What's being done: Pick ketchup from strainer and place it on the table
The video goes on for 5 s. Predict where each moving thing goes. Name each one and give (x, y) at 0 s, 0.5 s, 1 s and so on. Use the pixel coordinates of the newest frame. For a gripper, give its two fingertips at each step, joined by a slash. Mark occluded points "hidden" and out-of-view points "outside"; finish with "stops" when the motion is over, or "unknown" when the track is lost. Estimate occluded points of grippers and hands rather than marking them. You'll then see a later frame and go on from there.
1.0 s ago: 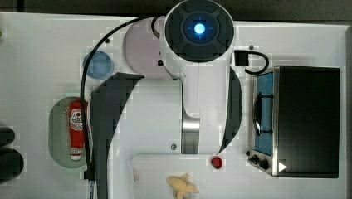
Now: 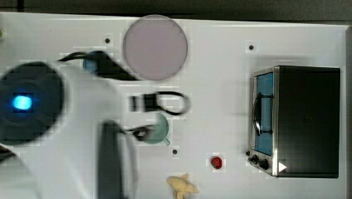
red ketchup bottle: hidden (79, 129) (79, 129) (79, 129) (78, 129) (77, 128) (77, 128) (68, 121) (57, 112) (109, 91) hidden
gripper: (140, 125)/(110, 102) (91, 133)/(60, 120) (62, 138)/(30, 132) (74, 142)/(47, 142) (85, 133)/(60, 132) (91, 131)/(68, 128) (83, 130)/(67, 129) (81, 133)/(64, 129) (61, 120)/(41, 114) (107, 87)/(87, 81) (197, 72)/(178, 65)

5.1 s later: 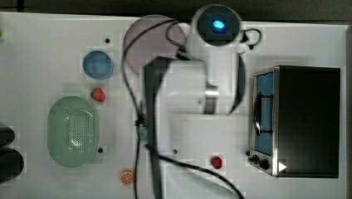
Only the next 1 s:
gripper: (210, 74)/(192, 66) (214, 97)/(199, 90) (192, 112)/(177, 107)

